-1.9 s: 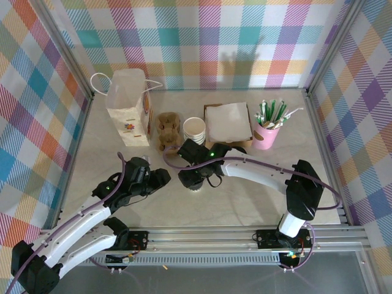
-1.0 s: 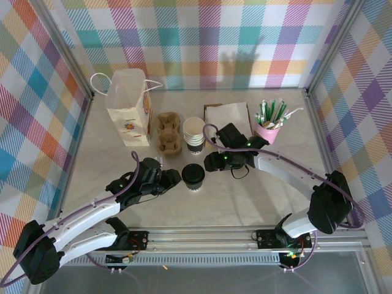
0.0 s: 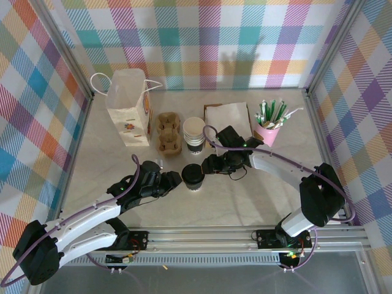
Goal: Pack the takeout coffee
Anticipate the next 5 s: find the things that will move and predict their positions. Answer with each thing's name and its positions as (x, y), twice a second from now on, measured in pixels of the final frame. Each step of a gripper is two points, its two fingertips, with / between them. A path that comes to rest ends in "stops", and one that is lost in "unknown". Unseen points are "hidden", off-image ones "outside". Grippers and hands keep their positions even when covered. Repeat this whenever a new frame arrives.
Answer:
robot's left gripper: (176, 183)/(181, 179) (176, 184)/(181, 179) (177, 184)/(182, 179) (178, 183)/(183, 179) (178, 185)/(182, 180) (177, 183)/(181, 178) (175, 182)/(181, 178) (181, 174)/(187, 170) (187, 177)/(193, 173) (184, 177)/(192, 173) (151, 167)/(161, 161)
robot's right gripper: (204, 171)/(213, 172) (203, 172)/(212, 172) (203, 172)/(212, 172) (202, 172)/(211, 172) (202, 172)/(210, 173) (203, 172)/(211, 173) (205, 172)/(215, 173) (207, 171)/(216, 172) (209, 172)/(219, 174) (207, 166)/(220, 165) (196, 169)/(215, 161)

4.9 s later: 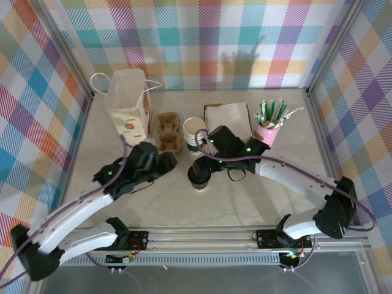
black lidded coffee cup: (198, 178) (198, 178) (198, 178) (198, 178) (197, 176) (197, 175) (197, 175) (196, 176) (196, 176) (221, 174) (252, 175)
robot's left gripper: (165, 166)/(174, 160) (126, 179)/(137, 172) (121, 181)/(132, 174) (121, 181)/(132, 174) (121, 181)/(132, 174) (121, 181)/(132, 174) (121, 181)/(132, 174) (122, 181)/(133, 174) (122, 181)/(134, 174) (128, 165)/(140, 160) (159, 132)/(173, 132)
robot's right gripper: (198, 168)/(217, 159) (195, 171)/(214, 163) (192, 174)/(210, 167) (192, 175)/(206, 168) (190, 178)/(207, 171) (188, 176)/(205, 167) (188, 178)/(204, 164) (190, 177)/(203, 165) (190, 178)/(203, 167) (198, 175)/(210, 167) (251, 174)/(267, 173)

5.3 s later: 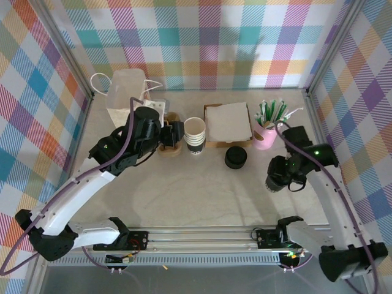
black lidded coffee cup: (277, 178) (292, 164) (297, 159) (301, 156) stops
robot's left gripper: (168, 123)/(181, 125) (164, 119)/(178, 121) (140, 116)/(154, 117) (131, 118)/(145, 118) (121, 121)/(136, 119) (111, 133)/(126, 129) (105, 162)/(119, 157) (98, 184)/(112, 179) (105, 179)/(119, 174) (110, 178)/(123, 173) (112, 178)/(125, 174)
robot's right gripper: (274, 172)/(290, 176) (290, 156)/(305, 162) (295, 149)/(309, 154) (295, 145)/(315, 152) (303, 131)/(324, 140) (266, 125)/(284, 129) (186, 135)/(201, 132) (161, 139)/(172, 136) (166, 136)/(176, 134) (163, 133)/(172, 131) (164, 133)/(172, 130)

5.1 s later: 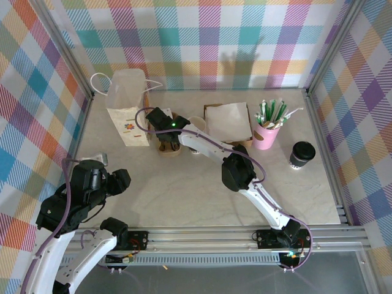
robot's left gripper: (113, 178)/(126, 174) (112, 179)/(125, 174) (112, 179)/(125, 175) (111, 180)/(124, 175) (112, 180)/(124, 175) (105, 172)/(118, 167) (100, 126)/(117, 124) (105, 92)/(120, 90) (98, 85)/(111, 82) (102, 87)/(114, 84) (102, 88)/(113, 86)

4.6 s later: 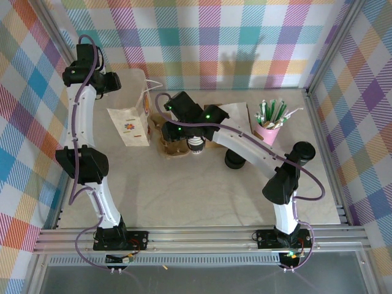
brown pulp cup carrier: (170, 134) (168, 135) (168, 135) (172, 132) (175, 129) (178, 126) (190, 126) (205, 121) (207, 121) (201, 127) (195, 134)
paper bag with handles: (129, 108) (129, 108) (129, 108) (125, 117) (121, 127) (118, 137) (130, 142) (146, 159) (162, 169) (171, 170) (181, 171)
robot's left gripper: (103, 88)/(114, 85) (102, 88)/(113, 86) (105, 91)/(112, 90) (109, 91)/(109, 91) (108, 98)/(108, 97) (98, 118)/(98, 118) (105, 136)/(105, 136) (120, 152)/(120, 152) (139, 159)/(139, 159) (154, 159)/(154, 159) (161, 160)/(167, 154)
robot's right gripper: (166, 134)/(172, 132) (165, 135)/(171, 133) (165, 135)/(171, 133) (166, 134)/(172, 132) (168, 130)/(174, 128) (176, 124)/(183, 122) (188, 124)/(195, 123) (206, 118)/(213, 117) (206, 118)/(212, 117) (184, 127)/(191, 126) (187, 134)/(193, 133)

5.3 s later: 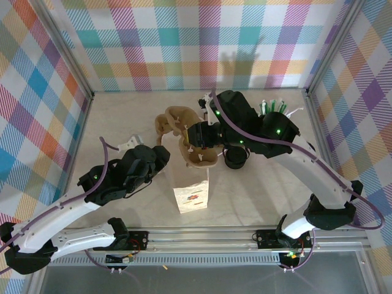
brown pulp cup carrier: (191, 137) (187, 143) (184, 148) (184, 151) (184, 152) (183, 153) (184, 154) (186, 157) (186, 158) (185, 160) (184, 161)
robot's left gripper: (160, 157)/(166, 152) (159, 158)/(164, 152) (158, 158)/(162, 153) (157, 159)/(161, 155) (158, 160)/(161, 157) (160, 160)/(162, 158) (158, 161)/(161, 159) (159, 160)/(161, 158) (161, 161)/(162, 160) (162, 161)/(162, 160) (159, 161)/(159, 161)
robot's right gripper: (189, 135)/(196, 134) (185, 141)/(191, 139) (180, 146)/(187, 144) (181, 149)/(188, 147) (181, 151)/(188, 149) (181, 152)/(187, 150) (182, 153)/(188, 151) (184, 155)/(190, 153) (183, 156)/(189, 153) stops

